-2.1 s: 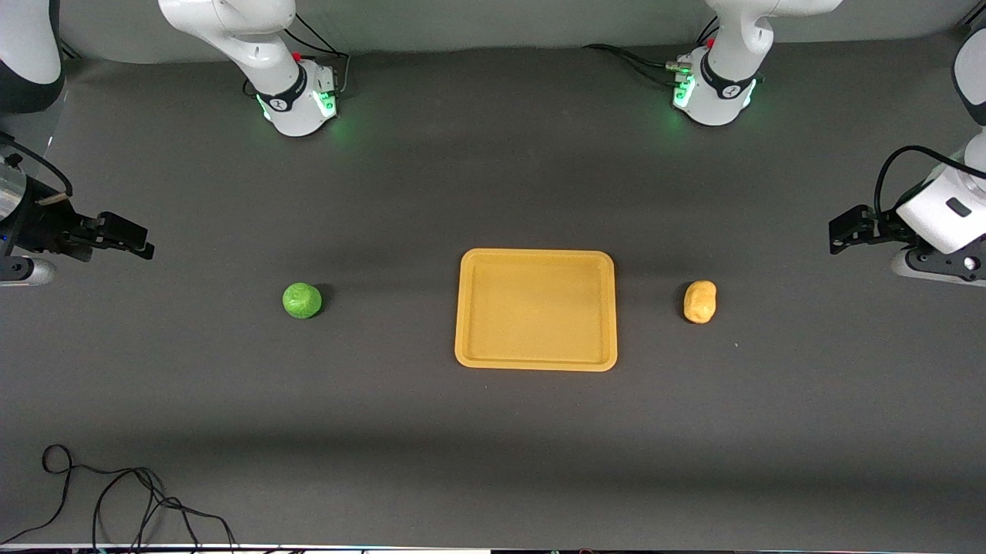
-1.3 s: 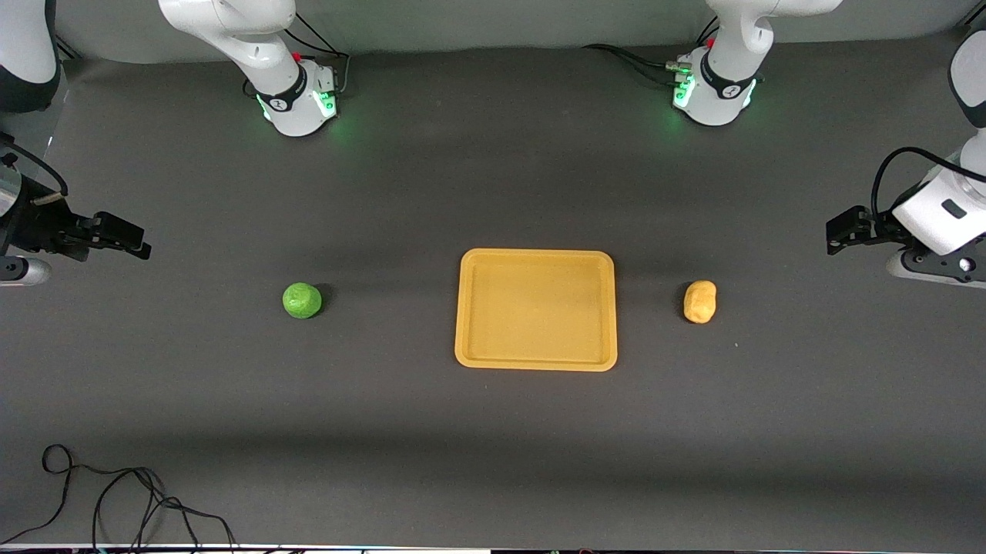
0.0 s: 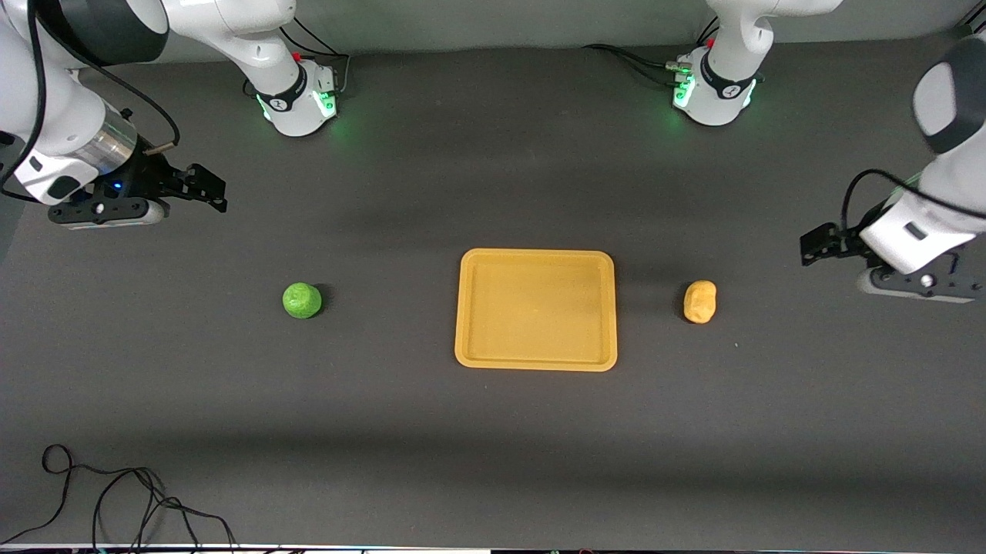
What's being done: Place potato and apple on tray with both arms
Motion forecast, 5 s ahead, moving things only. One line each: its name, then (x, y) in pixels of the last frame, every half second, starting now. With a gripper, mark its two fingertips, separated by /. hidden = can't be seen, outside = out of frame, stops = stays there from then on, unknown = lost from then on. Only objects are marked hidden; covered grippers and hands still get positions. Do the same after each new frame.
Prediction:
green apple: (302, 300) (302, 300) (302, 300) (302, 300) (302, 300) (296, 304) (249, 280) (210, 267) (282, 278) (311, 281) (401, 273)
yellow potato: (699, 302) (699, 302) (699, 302) (702, 299) (704, 296) (618, 295) hidden hidden (579, 308) stops
robot's left gripper: (807, 259)/(868, 265) (743, 291)/(792, 298) (699, 303)/(740, 311) (687, 306)/(716, 312) (690, 306)/(716, 309) (608, 309)/(636, 308) (570, 314)/(595, 314) (576, 316)/(601, 318) (577, 317)/(606, 319) (577, 319)/(614, 323) (666, 288)/(721, 289)
robot's right gripper: (170, 212)/(222, 208) (187, 229)/(237, 225) (245, 272)/(290, 268) (272, 292)/(312, 289) (284, 302)/(321, 300) (285, 309)/(314, 306) (237, 282)/(272, 279) (197, 270)/(237, 267) (269, 279)/(310, 278) (294, 281)/(335, 282) (374, 272)/(415, 277)

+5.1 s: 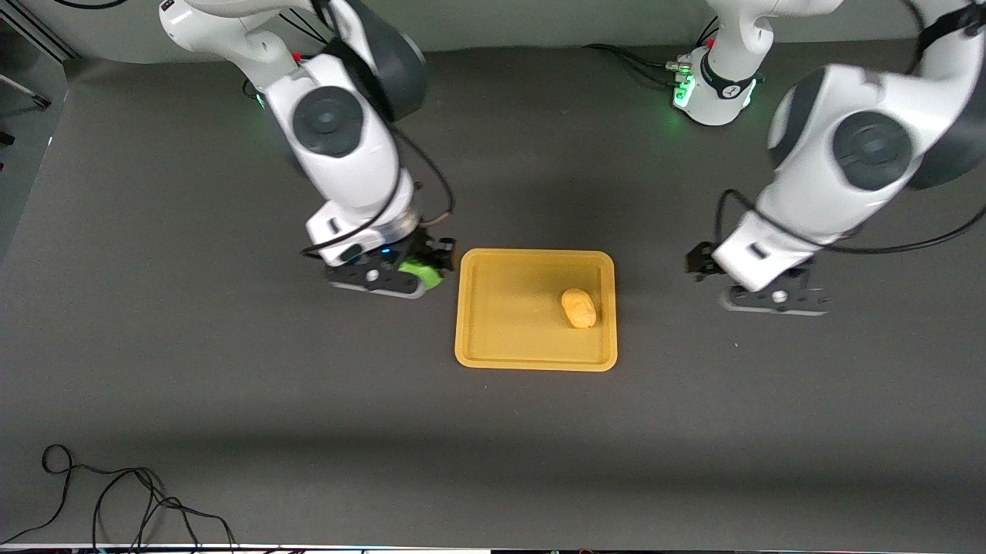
green apple: (421, 271) (461, 284) (501, 297) (525, 307) (521, 314) stops
robot's left gripper: (698, 277)/(756, 280) (818, 233)/(884, 236) (809, 221)/(873, 230) (797, 232)/(857, 245) (800, 232)/(860, 245) (798, 231)/(858, 244) (799, 232)/(859, 245) (800, 232)/(859, 245) stops
robot's right gripper: (399, 266)/(439, 272) (498, 249)/(535, 256) (509, 296)/(541, 302) (507, 309)/(537, 315) (505, 312)/(537, 318) (496, 300)/(540, 309) (439, 242)/(492, 255) (232, 261)/(292, 267) (116, 250)/(173, 253) (80, 250)/(138, 253) (85, 250)/(142, 252)

